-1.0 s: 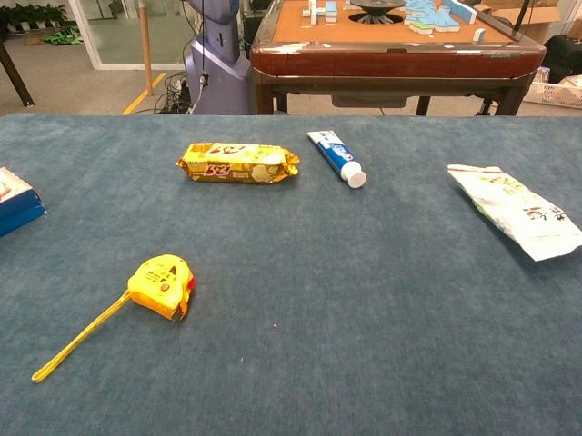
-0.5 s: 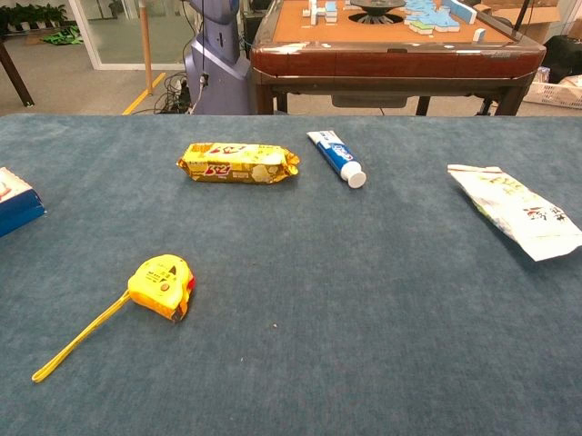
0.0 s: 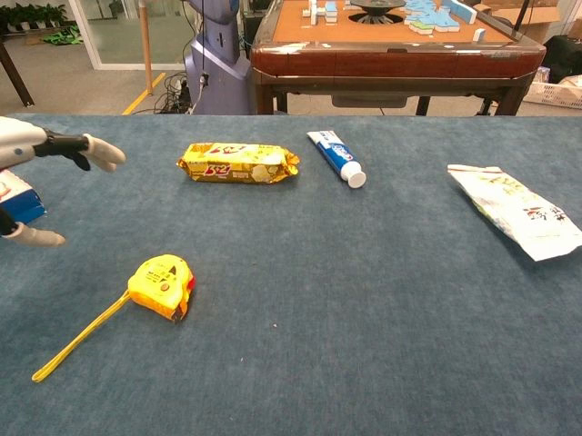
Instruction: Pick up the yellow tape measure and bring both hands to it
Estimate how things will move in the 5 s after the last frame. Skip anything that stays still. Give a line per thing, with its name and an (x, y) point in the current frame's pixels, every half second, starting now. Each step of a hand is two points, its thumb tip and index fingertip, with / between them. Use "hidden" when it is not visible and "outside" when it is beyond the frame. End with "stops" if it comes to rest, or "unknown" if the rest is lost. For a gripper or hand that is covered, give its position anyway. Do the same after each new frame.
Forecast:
yellow tape measure: (161, 288) (161, 288) (161, 288) (161, 288) (159, 290) (154, 261) (157, 197) (183, 148) (213, 132) (219, 122) (217, 118)
left robot hand: (64, 241)/(124, 160) (112, 286)/(182, 211) (121, 305)/(188, 239) (132, 314)/(195, 254) (142, 315)/(193, 263) (145, 286)/(183, 238) (153, 220)/(179, 173) (184, 168)/(197, 126) (215, 149)/(216, 107) (225, 136)/(220, 97) (226, 132)/(220, 94)
right robot hand: outside outside outside outside outside outside outside (433, 101)/(408, 6) (323, 107)/(314, 1) (274, 113)/(264, 5) (252, 113)/(246, 9)

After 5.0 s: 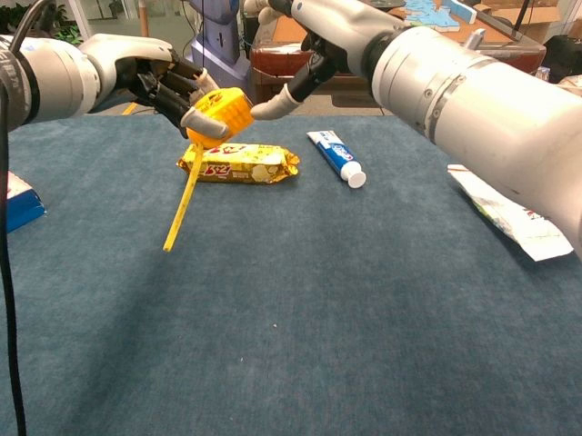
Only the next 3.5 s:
left robot hand: (226, 132)/(220, 94) (221, 132)/(216, 93) (224, 133)/(219, 94) (224, 132)/(219, 93) (221, 129)/(214, 91) (215, 125)/(207, 89) (216, 125)/(209, 89) (214, 133)/(206, 94)
right robot hand: (252, 113)/(246, 9) (243, 106)/(238, 1) (240, 108)/(235, 4) (240, 107)/(236, 6) (243, 91)/(242, 10) (249, 74)/(251, 45) (255, 63)/(259, 57) (259, 57)/(265, 53)

